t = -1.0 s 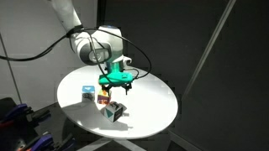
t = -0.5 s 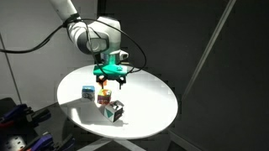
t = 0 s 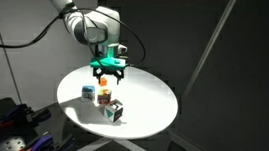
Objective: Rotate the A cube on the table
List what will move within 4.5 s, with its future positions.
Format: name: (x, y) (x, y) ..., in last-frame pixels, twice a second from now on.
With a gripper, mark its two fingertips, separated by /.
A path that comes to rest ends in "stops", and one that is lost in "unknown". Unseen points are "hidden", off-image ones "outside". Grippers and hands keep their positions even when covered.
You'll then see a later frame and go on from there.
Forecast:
gripper: (117, 84)/(101, 83) (115, 78)/(98, 77) (113, 73)/(96, 73) (113, 74)/(95, 73) (111, 75)/(94, 73) (104, 75)/(89, 69) (98, 71)/(84, 64) (92, 64)/(78, 56) (90, 56)/(75, 48) (85, 53)/(70, 45)

